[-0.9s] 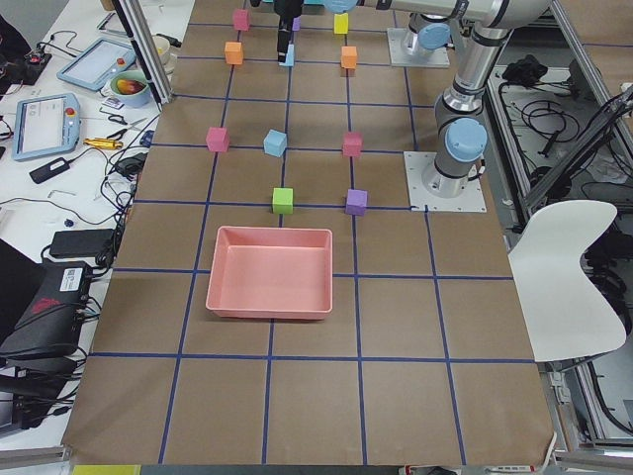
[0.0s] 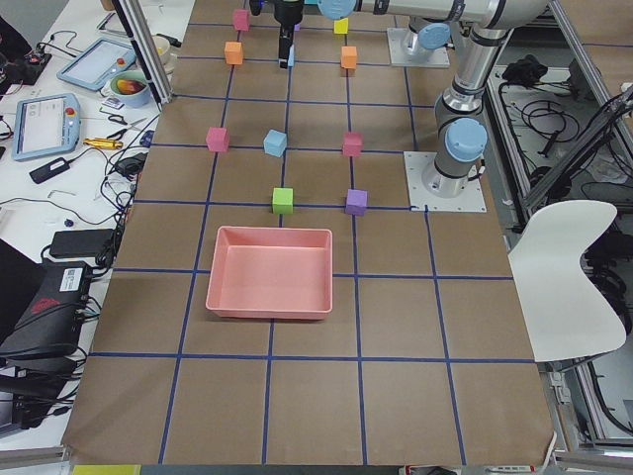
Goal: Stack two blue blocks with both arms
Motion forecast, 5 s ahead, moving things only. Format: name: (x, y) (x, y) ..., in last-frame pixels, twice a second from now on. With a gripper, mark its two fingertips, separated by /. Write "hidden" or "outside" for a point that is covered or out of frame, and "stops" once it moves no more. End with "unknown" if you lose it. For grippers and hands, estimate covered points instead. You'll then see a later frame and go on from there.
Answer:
light blue block: (275, 142) (275, 142) (275, 142) (275, 142) (275, 142) (273, 141) (270, 140) (267, 134) (265, 129) (264, 124) (265, 119)
light blue block: (286, 55) (286, 55) (286, 55) (286, 55) (286, 55) hidden hidden hidden (288, 93) stops
left gripper: (284, 67)/(285, 58) (277, 91)/(279, 82) (269, 115)/(274, 105) (264, 137)/(270, 126) (269, 146)/(276, 137) (269, 145)/(274, 136) (268, 143)/(273, 136) (267, 139)/(270, 131) (265, 134)/(268, 126) (266, 129)/(268, 121) (267, 124)/(269, 116)
right gripper: outside outside outside (281, 38)/(282, 31) (282, 53)/(283, 46) (278, 55)/(279, 47) (274, 56)/(275, 49) (280, 74)/(281, 67) (285, 92)/(286, 84) stops

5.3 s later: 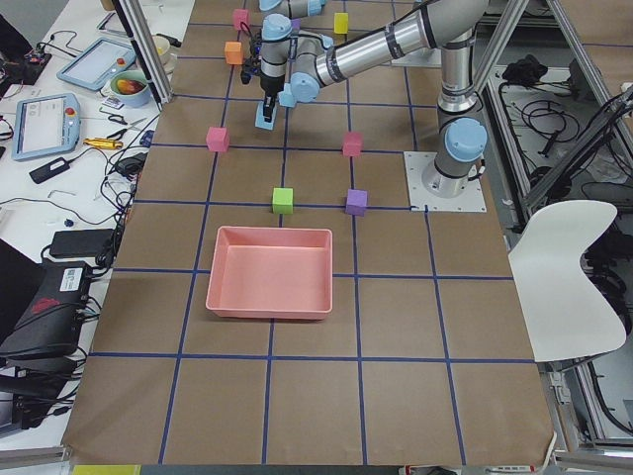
light blue block: (265, 116) (274, 101) (284, 86) (291, 74) (287, 76) stops
left gripper: (267, 121)/(269, 113) (276, 106)/(278, 98) (286, 92)/(286, 84) (293, 79)/(293, 72) (288, 81)/(289, 73) (289, 84)/(289, 76) (289, 86)/(289, 77) (287, 84)/(288, 75) (285, 82)/(286, 72) (283, 79)/(284, 69) (286, 73)/(287, 63)
right gripper: (285, 90)/(286, 81) (286, 74)/(287, 66) (288, 59)/(289, 51) (289, 45)/(290, 37) (289, 44)/(290, 36) (289, 44)/(290, 36) (289, 43)/(290, 35) (289, 42)/(290, 34) (289, 33)/(290, 25) (289, 24)/(290, 16) outside

